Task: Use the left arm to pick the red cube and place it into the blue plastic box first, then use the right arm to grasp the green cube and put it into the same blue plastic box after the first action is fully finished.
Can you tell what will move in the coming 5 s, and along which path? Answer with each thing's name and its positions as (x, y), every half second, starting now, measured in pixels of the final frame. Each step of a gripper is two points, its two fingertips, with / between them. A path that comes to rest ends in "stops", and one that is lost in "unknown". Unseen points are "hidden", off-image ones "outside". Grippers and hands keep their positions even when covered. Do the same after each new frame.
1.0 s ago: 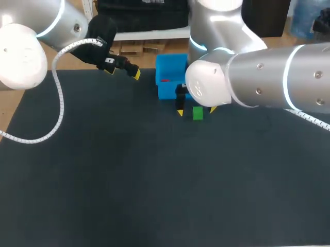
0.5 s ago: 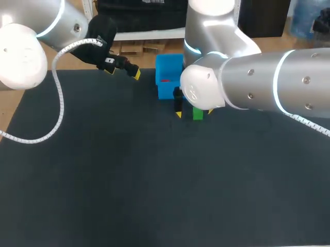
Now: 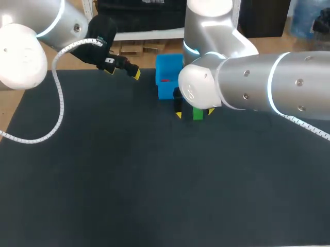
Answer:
green cube: (197, 113) (197, 113) (196, 114) (198, 112) (201, 106) (201, 99) (202, 92) (209, 86) (217, 79) (210, 74) (208, 65)
robot's right gripper: (182, 117)/(208, 114) (182, 117)/(208, 114) (191, 116)/(200, 116) (193, 115)/(202, 114) (196, 108)/(205, 107) (195, 103)/(204, 101) (195, 94)/(204, 93) (201, 90)/(211, 89) (212, 82)/(222, 82) (203, 77)/(213, 77) (202, 67)/(211, 67)

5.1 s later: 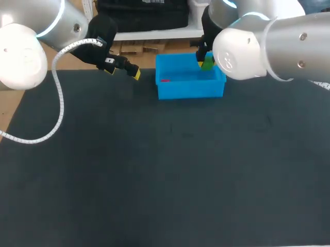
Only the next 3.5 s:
green cube: (208, 63) (206, 52) (203, 46) (201, 42) (199, 41) hidden hidden hidden
robot's right gripper: (202, 65)/(211, 65) (200, 54)/(210, 54) (198, 47)/(207, 47) (196, 43)/(206, 43) (194, 42)/(203, 42) (195, 44)/(204, 44) (196, 45)/(205, 44) (197, 45)/(207, 44)

